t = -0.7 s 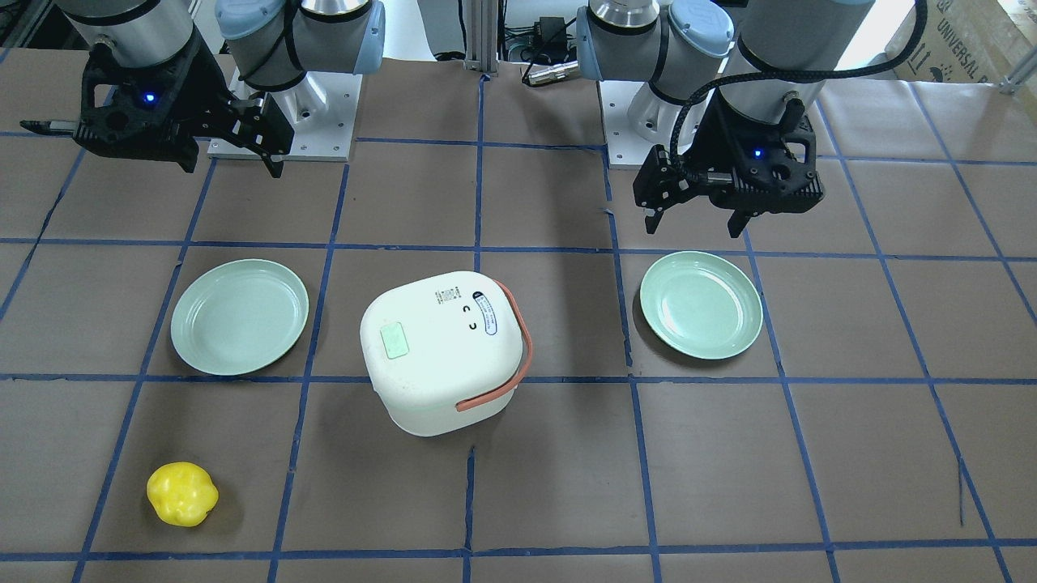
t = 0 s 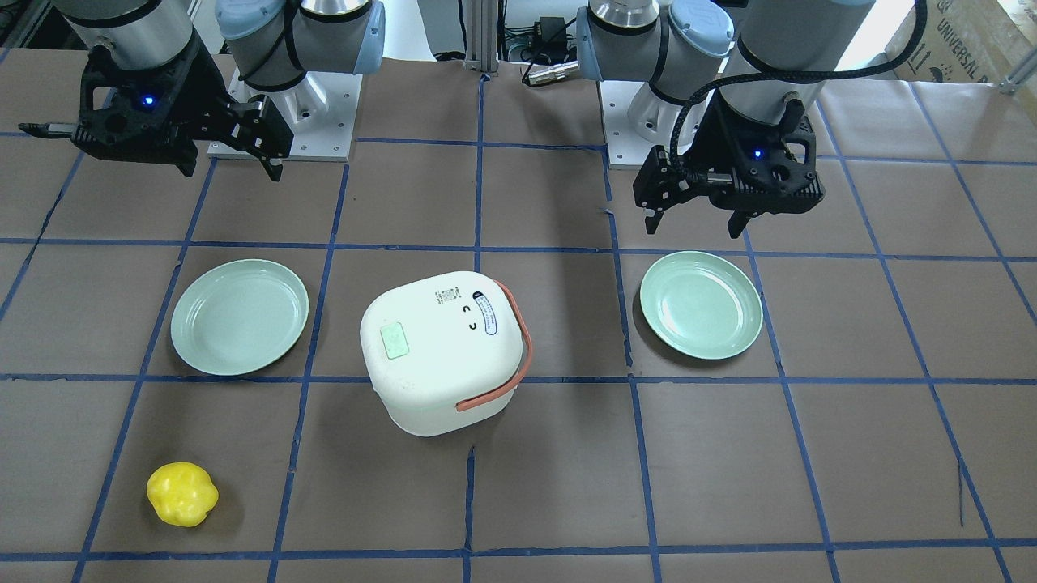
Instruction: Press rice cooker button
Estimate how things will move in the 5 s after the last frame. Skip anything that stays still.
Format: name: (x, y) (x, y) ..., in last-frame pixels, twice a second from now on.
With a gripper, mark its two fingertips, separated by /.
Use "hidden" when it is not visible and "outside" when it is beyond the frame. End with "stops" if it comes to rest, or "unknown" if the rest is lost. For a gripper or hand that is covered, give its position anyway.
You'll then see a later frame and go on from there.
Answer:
robot's right gripper: (275, 176)/(195, 170) (301, 189)/(223, 186) (368, 234)/(316, 236) (369, 288)/(369, 288) (378, 327)/(377, 327) (382, 333)/(382, 333) (385, 333)/(384, 333) (397, 343)/(396, 343) (393, 333)/(387, 333) (370, 265)/(340, 267) (298, 180)/(208, 183)

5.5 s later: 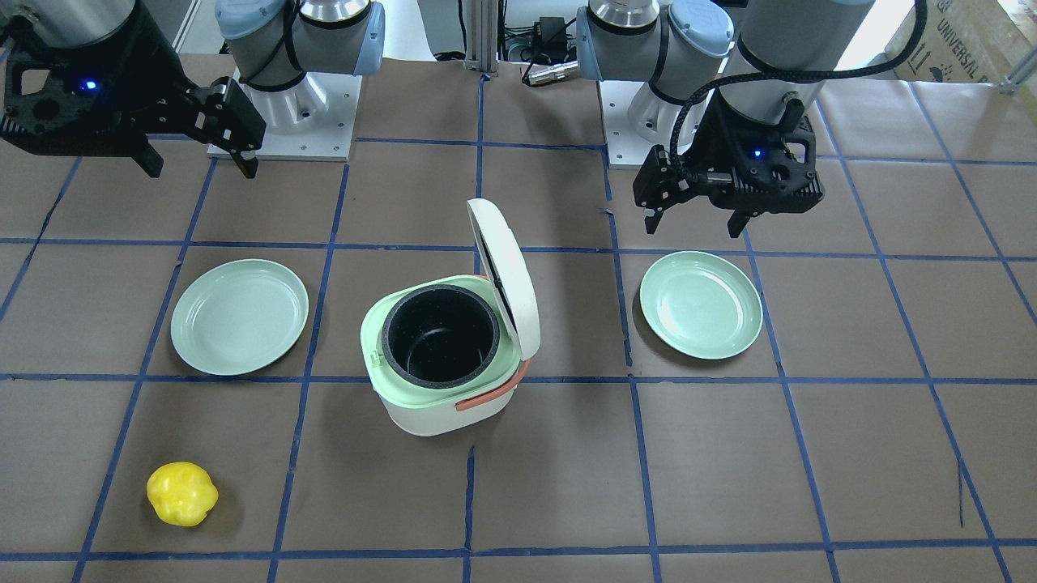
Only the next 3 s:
robot's right gripper: (253, 171)/(164, 170) (244, 177)/(158, 174) (248, 208)/(160, 206) (283, 218)/(195, 216) (299, 213)/(217, 212) stops

